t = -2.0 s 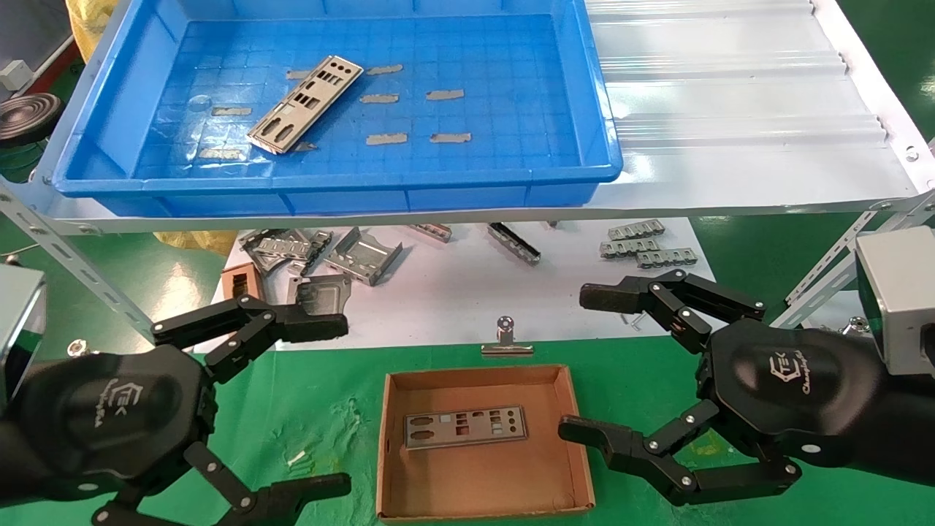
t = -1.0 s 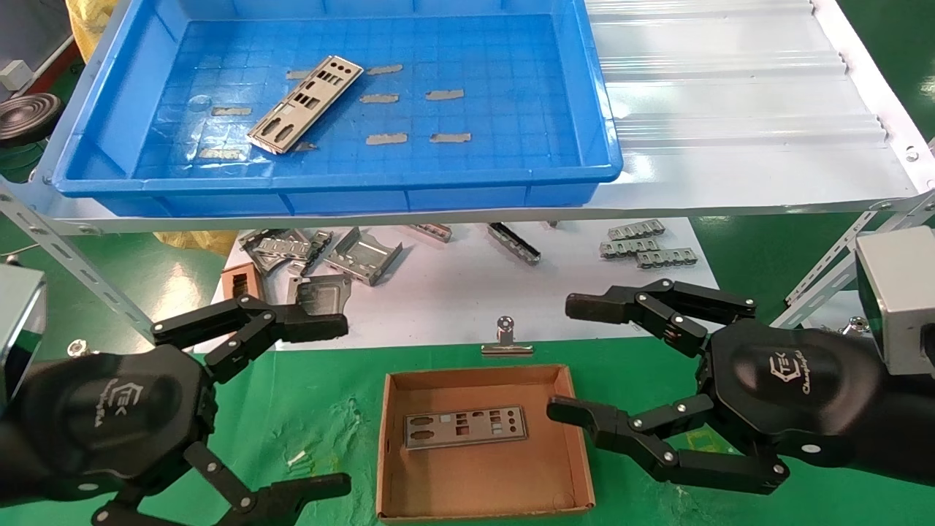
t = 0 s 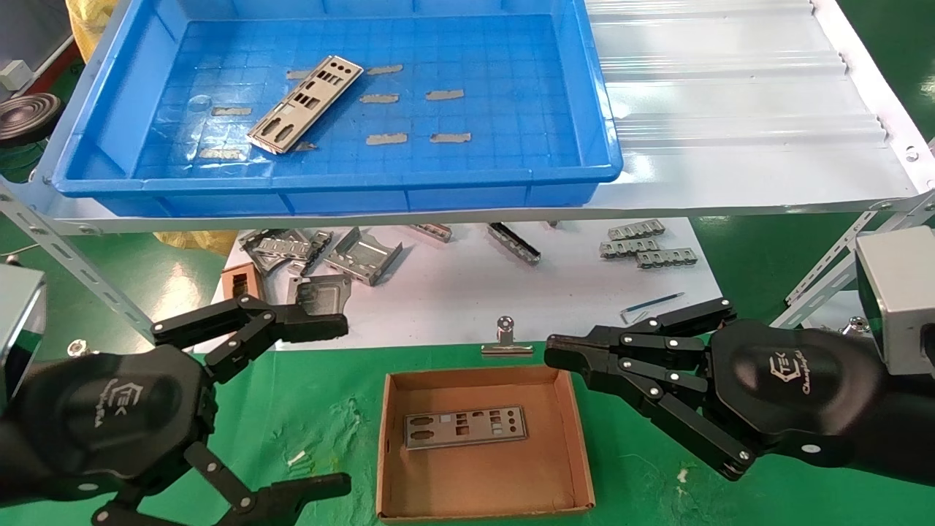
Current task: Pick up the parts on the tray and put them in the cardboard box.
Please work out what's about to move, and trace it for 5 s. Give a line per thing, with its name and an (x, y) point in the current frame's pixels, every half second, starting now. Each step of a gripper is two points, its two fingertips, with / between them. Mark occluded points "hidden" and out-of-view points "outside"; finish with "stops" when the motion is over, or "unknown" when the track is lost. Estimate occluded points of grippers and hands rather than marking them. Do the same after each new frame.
metal I/O shield plate: (307, 104) (307, 104) (307, 104) (307, 104) (307, 104) (306, 104) (303, 102) (296, 96) (291, 73) (295, 41) (359, 149)
robot's left gripper: (338, 469)/(338, 342) (346, 345)/(331, 243) (355, 135)/(319, 83) (363, 101)/(323, 56) (364, 96)/(321, 58) (359, 87)/(313, 53) (350, 74)/(305, 44) (344, 69)/(313, 48) (337, 47)/(318, 35) (351, 2)/outside (430, 89)/(420, 65)
robot's right gripper: (547, 356)/(549, 340) (547, 351)/(548, 345) (547, 351)/(548, 345) (547, 351)/(548, 345) (547, 351)/(548, 345) (547, 360)/(550, 336) (550, 386)/(558, 316) (563, 415)/(574, 297) (568, 425)/(580, 292) stops

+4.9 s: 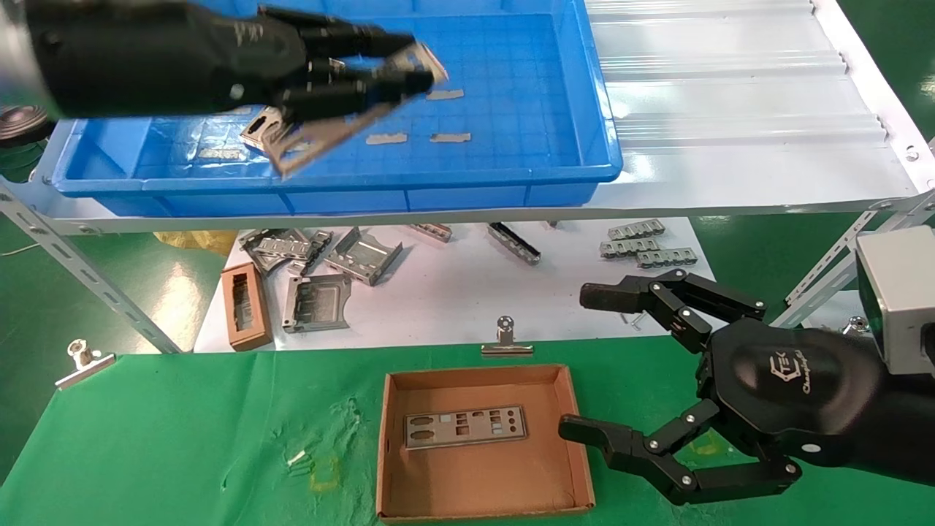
metal I/O shield plate: (355, 110) (377, 307) (425, 415) (459, 422) (469, 411) stops
robot's left gripper: (418, 58)/(405, 36) (453, 249)/(452, 217) (487, 406)/(487, 377) (513, 423)/(512, 398) (525, 425)/(524, 397) (527, 445)/(526, 396) (519, 469)/(514, 397) (508, 451)/(498, 374) (473, 424)/(460, 343) (421, 414)/(409, 324) (362, 442)/(357, 330)

